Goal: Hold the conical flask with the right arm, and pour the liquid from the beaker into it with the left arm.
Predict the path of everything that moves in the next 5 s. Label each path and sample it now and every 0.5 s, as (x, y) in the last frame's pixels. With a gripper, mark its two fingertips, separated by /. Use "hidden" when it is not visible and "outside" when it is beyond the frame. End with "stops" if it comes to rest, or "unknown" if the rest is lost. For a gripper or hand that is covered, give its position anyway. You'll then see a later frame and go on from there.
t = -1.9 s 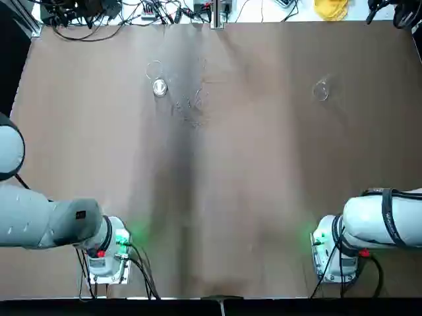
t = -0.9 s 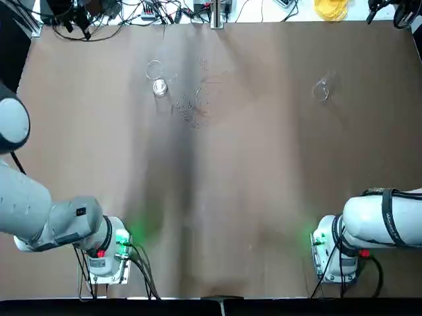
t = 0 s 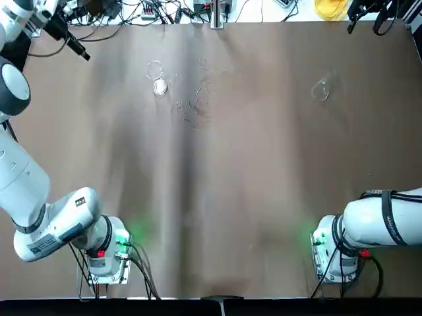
left gripper: (84, 51)/(88, 59) (106, 51)/(106, 65) (123, 55)/(123, 71) (139, 59)/(139, 77) (151, 64)/(151, 83) (154, 70)/(153, 89) (157, 73)/(155, 91) (161, 71)/(160, 90) (164, 70)/(164, 88) stops
right gripper: (349, 28)/(349, 34) (354, 26)/(354, 33) (352, 33)/(356, 35) (349, 40)/(358, 38) (348, 46)/(358, 43) (352, 48)/(353, 53) (352, 56)/(354, 67) (345, 65)/(350, 80) (339, 68)/(343, 85) (334, 69)/(338, 88) (331, 70)/(333, 89)

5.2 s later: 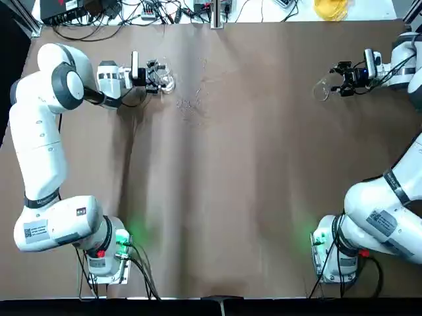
clear glass beaker: (165, 76) (167, 60) (179, 48) (189, 46) (198, 51) (207, 56) (211, 58) (212, 62) (216, 65) (216, 67) (217, 70)
clear glass conical flask: (322, 88) (322, 88) (322, 90) (315, 90) (305, 87) (294, 85) (272, 83) (252, 89) (236, 91) (233, 96) (230, 99)
left gripper: (166, 67)/(166, 86) (169, 52)/(169, 71) (179, 41)/(179, 60) (189, 40)/(188, 59) (197, 44)/(196, 63) (205, 48)/(203, 68) (210, 50)/(207, 70) (210, 53)/(209, 72) (213, 56)/(212, 75) (213, 57)/(212, 77) (215, 60)/(213, 79)
right gripper: (330, 71)/(331, 90) (329, 70)/(330, 88) (327, 73)/(328, 84) (319, 72)/(320, 81) (308, 69)/(309, 78) (296, 66)/(298, 76) (271, 63)/(272, 73) (250, 69)/(249, 77) (234, 71)/(233, 80) (231, 76)/(229, 84) (227, 79)/(225, 87)

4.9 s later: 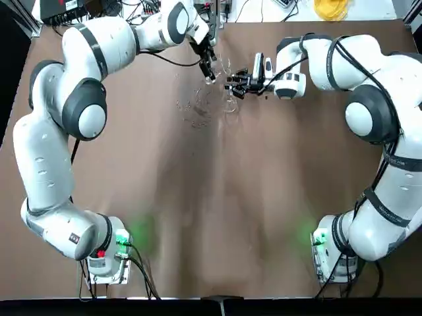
clear glass beaker: (218, 70) (216, 72) (215, 74) (213, 76) (212, 77) (212, 78) stops
left gripper: (215, 60)/(214, 79) (214, 62)/(212, 81) (213, 65)/(211, 83) (212, 67)/(210, 86) (212, 69)/(209, 88) (212, 70)/(210, 88) (211, 70)/(209, 89) stops

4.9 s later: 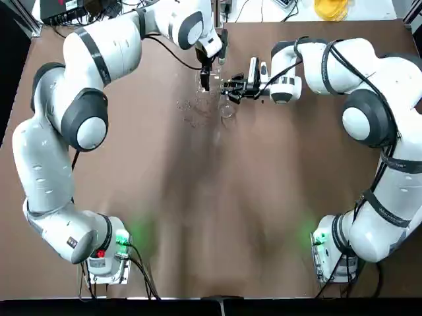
clear glass beaker: (210, 80) (209, 80) (208, 80) (209, 81) (209, 81) (209, 81) (212, 74) (215, 67) (211, 52) (184, 31) (160, 45)
clear glass conical flask: (226, 104) (226, 104) (226, 105) (225, 105) (225, 106) (225, 106) (225, 106) (225, 106) (226, 105) (237, 93) (257, 86)
left gripper: (210, 72)/(208, 91) (210, 72)/(208, 90) (208, 72)/(206, 91) (208, 72)/(206, 91) (208, 72)/(206, 91) (209, 72)/(207, 91) (211, 65)/(209, 84) (213, 59)/(211, 77) (209, 44)/(207, 63) (184, 22)/(179, 43) (161, 35)/(157, 56)
right gripper: (223, 84)/(221, 92) (223, 84)/(221, 93) (222, 85)/(221, 93) (222, 85)/(221, 93) (222, 86)/(220, 94) (222, 86)/(220, 94) (222, 86)/(220, 94) (222, 86)/(220, 94) (223, 85)/(221, 93) (235, 73)/(233, 81) (255, 67)/(253, 75)

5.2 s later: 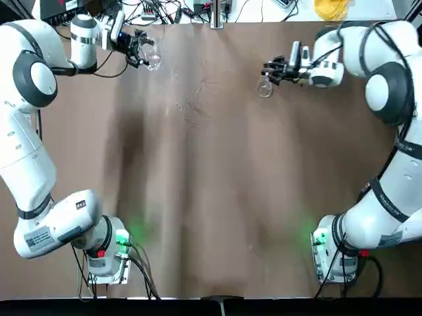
clear glass beaker: (151, 53) (147, 70) (149, 82) (148, 87) stops
clear glass conical flask: (265, 84) (300, 86) (319, 92) (323, 97) stops
left gripper: (153, 43)/(148, 64) (151, 61)/(146, 82) (150, 74)/(146, 94) (150, 79)/(145, 99) (149, 79)/(144, 99) (141, 76)/(136, 100) (119, 57)/(115, 74) (103, 43)/(104, 54) (91, 35)/(102, 40) (78, 30)/(96, 32) (70, 31)/(92, 31)
right gripper: (264, 65)/(262, 73) (302, 66)/(301, 74) (321, 74)/(321, 83) (327, 78)/(328, 88) (332, 72)/(334, 88) (346, 59)/(349, 75) (350, 47)/(354, 59) (345, 34)/(349, 42) (335, 24)/(340, 26) (329, 18)/(343, 14) (336, 13)/(356, 9)

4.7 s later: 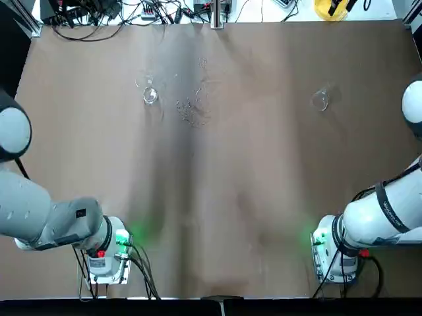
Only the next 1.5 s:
right gripper: (330, 15)/(347, 11) (341, 11)/(363, 8) (344, 13)/(367, 11) (345, 14)/(370, 13)

